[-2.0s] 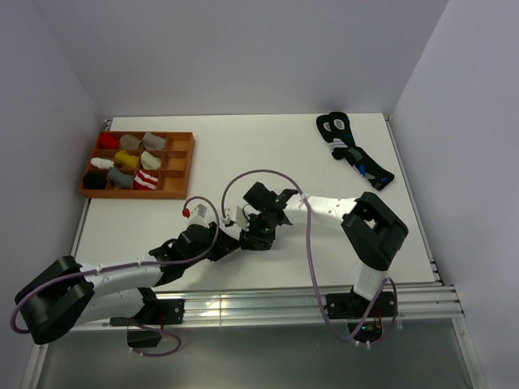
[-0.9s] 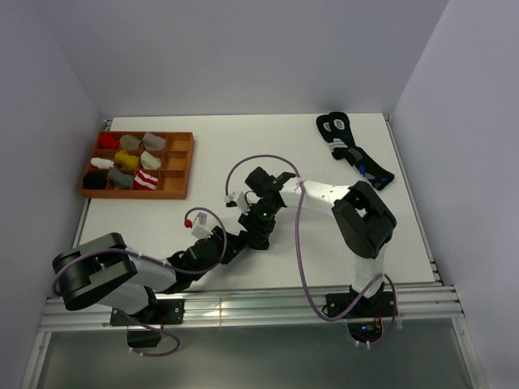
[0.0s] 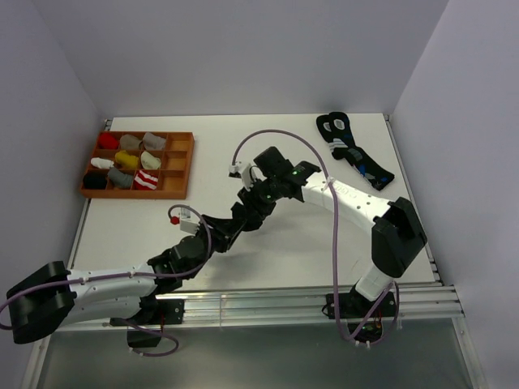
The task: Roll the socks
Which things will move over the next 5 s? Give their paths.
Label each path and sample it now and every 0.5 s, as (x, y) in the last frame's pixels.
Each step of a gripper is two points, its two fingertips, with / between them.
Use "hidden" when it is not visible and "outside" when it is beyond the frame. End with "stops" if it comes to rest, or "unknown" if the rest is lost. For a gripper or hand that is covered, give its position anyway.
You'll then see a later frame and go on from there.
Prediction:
rolled black sock: (242, 216) (242, 205) (242, 202) (240, 204) (238, 205) stops
robot's left gripper: (242, 224)/(244, 218) (239, 223)/(241, 216) (238, 219)/(240, 212) (238, 216)/(240, 207) (236, 211)/(238, 203) (237, 209)/(238, 203) (236, 209)/(238, 202) (237, 207)/(237, 205) stops
robot's right gripper: (248, 220)/(251, 215) (248, 208)/(252, 203) (248, 207)/(251, 202) (246, 209)/(249, 204) (243, 212)/(246, 206) (242, 215)/(245, 210) (240, 219)/(242, 213) (240, 221)/(243, 215) (242, 221)/(244, 215) (243, 220)/(245, 213) (242, 223)/(248, 209)

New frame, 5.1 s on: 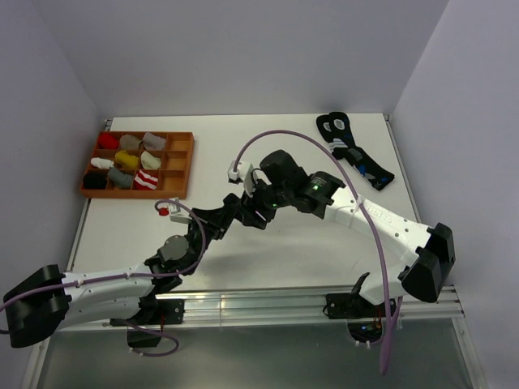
rolled black sock: (236, 207) (231, 205) (178, 145) (178, 124) (182, 129) (179, 135) (178, 140) (177, 141) (174, 141) stops
robot's left gripper: (236, 204)/(237, 204) (229, 202)/(230, 201) (172, 141)/(173, 140) (175, 121)/(176, 119) (179, 126)/(180, 124) (174, 138)/(175, 136) (173, 138)/(174, 137) (173, 143)/(174, 141) (172, 146)/(173, 145) stops
robot's right gripper: (243, 223)/(249, 208) (254, 221)/(262, 203) (277, 208)/(287, 191) (279, 206)/(287, 190) (278, 204)/(285, 188) (277, 204)/(284, 189) (275, 207)/(281, 192) (275, 209)/(281, 195) stops

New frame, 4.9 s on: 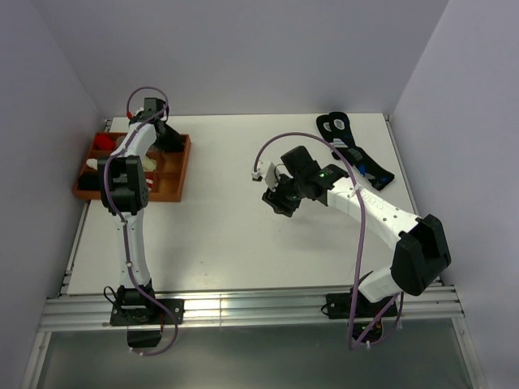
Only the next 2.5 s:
robot's left gripper: (170, 149)/(175, 142) (166, 144)/(172, 136) (160, 135)/(166, 126) (216, 164)/(225, 159) (245, 191)/(255, 189) (248, 192)/(258, 191)
robot's right gripper: (276, 211)/(281, 198) (276, 212)/(280, 199) (275, 210)/(281, 197) (284, 198)/(293, 184) (291, 198)/(308, 178) (293, 201)/(310, 180)

